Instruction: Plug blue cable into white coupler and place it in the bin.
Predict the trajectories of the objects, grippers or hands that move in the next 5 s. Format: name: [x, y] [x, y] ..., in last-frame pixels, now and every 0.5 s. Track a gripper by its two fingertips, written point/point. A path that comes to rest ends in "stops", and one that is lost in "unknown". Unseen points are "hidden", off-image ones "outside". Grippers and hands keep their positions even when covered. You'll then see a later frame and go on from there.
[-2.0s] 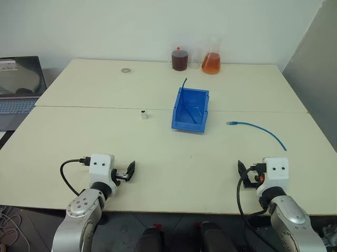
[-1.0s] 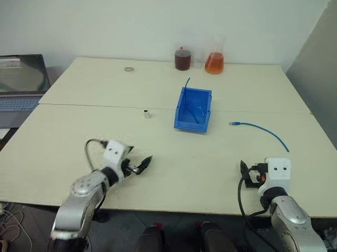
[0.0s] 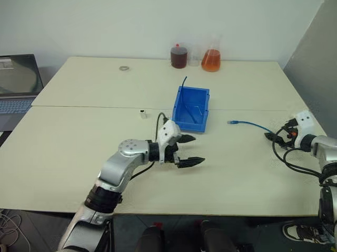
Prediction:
blue ethernet cable: [260, 129] [260, 129] [260, 131] [266, 142] [262, 156] [230, 155] [198, 154] [192, 154] stops
left gripper: [196, 139]/[205, 159] [176, 137]/[189, 153] [178, 138]/[192, 154] [174, 146]/[187, 164] [162, 158]/[175, 177] [149, 163]/[165, 180] [136, 167]/[155, 183] [130, 156]/[148, 167] [124, 137]/[143, 144] [135, 130]/[148, 143] [163, 139]/[165, 158]
right gripper: [264, 134]/[277, 123] [246, 133]/[257, 124] [252, 131]/[256, 128] [261, 141]/[263, 139] [255, 155]/[257, 152] [224, 157]/[226, 151] [192, 158]/[195, 150] [194, 158]/[201, 145] [203, 151]/[213, 134] [206, 150]/[218, 131] [207, 153]/[219, 135]

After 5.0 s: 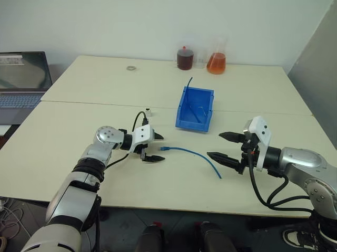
blue ethernet cable: [192, 154] [192, 154] [189, 153] [224, 108] [252, 89] [253, 95] [257, 88] [258, 89] [269, 83] [266, 84] [267, 85]
left gripper: [164, 138]/[165, 159] [160, 146]/[161, 156] [157, 148]/[158, 153] [186, 127]/[187, 129] [196, 125]/[197, 127] [197, 129]/[198, 131] [198, 129]/[198, 131] [183, 132]/[187, 135] [138, 138]/[157, 142] [134, 116]/[157, 118] [135, 114]/[157, 115]
right gripper: [206, 153]/[219, 135] [210, 153]/[222, 135] [211, 153]/[223, 135] [200, 147]/[209, 133] [199, 125]/[201, 122] [198, 124]/[199, 122] [197, 125]/[199, 123] [199, 122]/[200, 120] [208, 111]/[210, 109] stops

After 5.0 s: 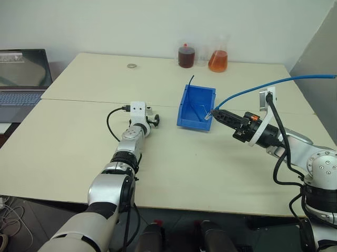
blue ethernet cable: [267, 85] [265, 88] [265, 89] [258, 92] [231, 112] [212, 130] [205, 143] [205, 145] [207, 146] [209, 148] [210, 148]
white coupler: [148, 111] [148, 111] [147, 111] [163, 133] [176, 157] [179, 157] stops
left gripper: [135, 113]/[157, 114] [140, 112]/[156, 113] [144, 110]/[150, 110] [163, 130]/[165, 135] [177, 154]/[178, 162] [180, 153]/[181, 161] [181, 155]/[182, 162] stops
right gripper: [210, 112]/[212, 110] [211, 114]/[212, 112] [211, 115]/[212, 113] [208, 120]/[209, 118] [195, 139]/[196, 137] [181, 146]/[182, 143] [178, 153]/[179, 150] [179, 154]/[181, 150] stops

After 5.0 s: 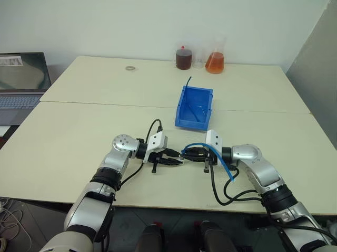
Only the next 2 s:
blue ethernet cable: [210, 148] [206, 154] [204, 155] [212, 132] [225, 99]
white coupler: [181, 159] [181, 160] [180, 160] [183, 146] [190, 124]
left gripper: [182, 155]/[183, 163] [182, 155]/[183, 163] [181, 156]/[182, 163] [174, 145]/[178, 160] [166, 130]/[172, 152]
right gripper: [180, 156]/[182, 153] [179, 158]/[181, 155] [179, 159]/[180, 155] [183, 142]/[185, 139] [192, 118]/[193, 115]

